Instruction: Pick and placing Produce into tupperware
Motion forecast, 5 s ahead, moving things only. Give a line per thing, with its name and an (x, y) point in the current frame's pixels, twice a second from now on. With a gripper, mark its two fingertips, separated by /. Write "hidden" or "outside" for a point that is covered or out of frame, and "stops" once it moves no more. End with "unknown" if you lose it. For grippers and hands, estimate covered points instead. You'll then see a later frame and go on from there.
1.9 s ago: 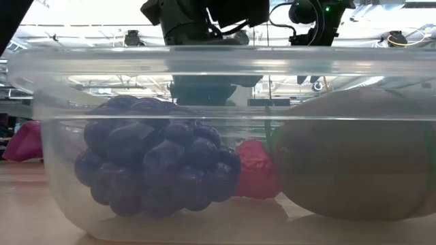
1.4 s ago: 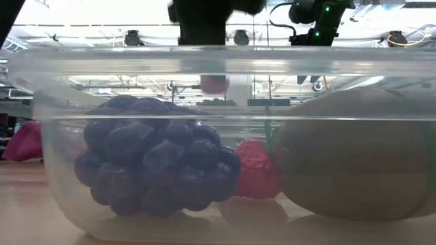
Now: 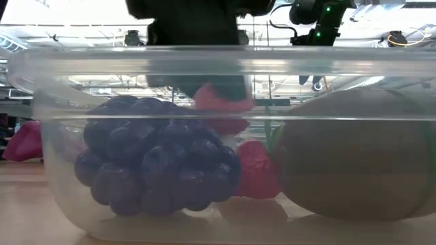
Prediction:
pinkish-red round fruit: (223, 108) (224, 120) (218, 129) hidden hidden hidden hidden hidden hidden hidden hidden
left gripper: (236, 101)/(215, 106) (241, 106)/(218, 116) (245, 104)/(219, 122) (238, 65)/(217, 75) (198, 50)/(195, 45) (156, 74)/(161, 72) (125, 102)/(130, 101) (114, 116)/(123, 114) (107, 124)/(117, 122) stops
right gripper: (302, 85)/(315, 84) (302, 85)/(315, 84) (302, 85)/(315, 84) (298, 84)/(311, 85) (299, 83)/(310, 86) (315, 91)/(328, 95) (330, 101)/(345, 103) (313, 93)/(323, 90) (326, 84)/(336, 83) (383, 84)/(397, 91) (409, 97)/(430, 103)

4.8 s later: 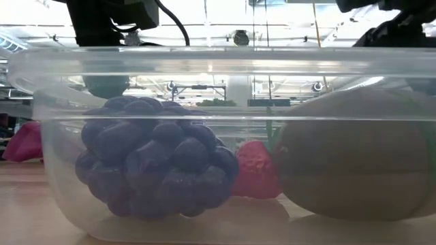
right gripper: (416, 92)/(433, 99) (400, 104)/(425, 110) (385, 117)/(417, 120) (384, 121)/(418, 125) (387, 124)/(421, 128) (387, 127)/(421, 131) (377, 134)/(410, 138) (371, 143)/(402, 146) (375, 146)/(396, 148) (375, 146)/(396, 148) (374, 132)/(395, 135)

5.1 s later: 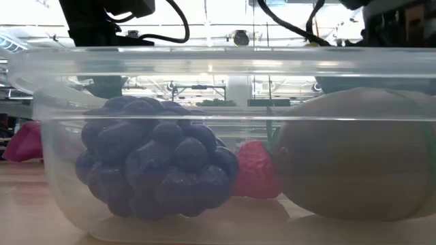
red strawberry: hidden hidden hidden hidden hidden (294, 29) (291, 23) (285, 13) (294, 23) (307, 38) (303, 72)
right gripper: (373, 129)/(395, 132) outside outside outside outside (323, 45)/(307, 42) (319, 37)/(303, 36) (312, 24)/(297, 26) (319, 39)/(304, 39) (330, 60)/(313, 57) (328, 93)/(312, 88)

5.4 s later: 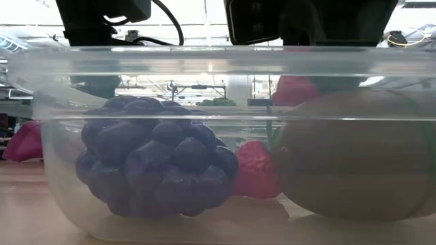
red strawberry: (259, 167) (259, 167) (248, 167) stops
right gripper: (334, 103)/(316, 99) (334, 103)/(316, 99) (332, 112)/(297, 117) (315, 63)/(293, 61) (387, 76)/(405, 86) (410, 100)/(432, 105) (414, 114)/(434, 117) (414, 116)/(435, 119) (414, 116)/(435, 119) (414, 116)/(435, 119) (395, 133)/(422, 136)

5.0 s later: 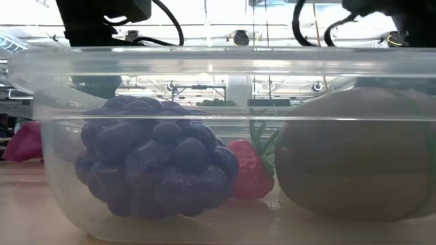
small red fruit: hidden hidden hidden hidden hidden hidden hidden hidden hidden (290, 32) (305, 75)
right gripper: (395, 133)/(422, 136) (396, 142)/(421, 144) (394, 142)/(415, 145) (391, 143)/(409, 145) (390, 143)/(406, 146) (390, 143)/(406, 146) (385, 109)/(402, 112) (347, 68)/(350, 70) (309, 27)/(298, 28) (299, 31)/(282, 30) (312, 72)/(298, 71)

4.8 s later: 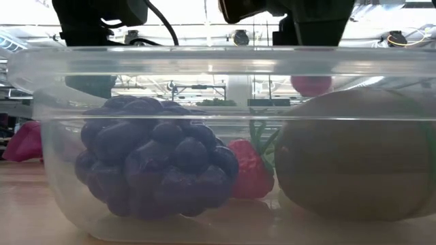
small red fruit: (311, 76) (296, 73) (308, 85) (318, 96) (327, 106) (329, 109) (326, 109) (301, 133) (287, 163) (290, 177) (290, 177)
red strawberry: (248, 167) (248, 167) (248, 167) (248, 167) (248, 167) (248, 167) (248, 167) (246, 167) (240, 167) (236, 167) (236, 167)
left gripper: (95, 124)/(106, 122) (95, 124)/(106, 122) (95, 124)/(106, 122) (95, 124)/(106, 122) (95, 124)/(106, 122) (95, 124)/(106, 122) (95, 124)/(106, 122) (95, 124)/(106, 122) (97, 124)/(108, 122) (105, 122)/(116, 121) (124, 119)/(134, 118)
right gripper: (317, 73)/(304, 72) (304, 69)/(289, 69) (317, 85)/(302, 83) (330, 99)/(313, 96) (339, 108)/(319, 105) (340, 112)/(320, 109) (338, 112)/(316, 109) (325, 111)/(304, 108) (300, 87)/(282, 84) (280, 61)/(265, 59) (284, 90)/(275, 89)

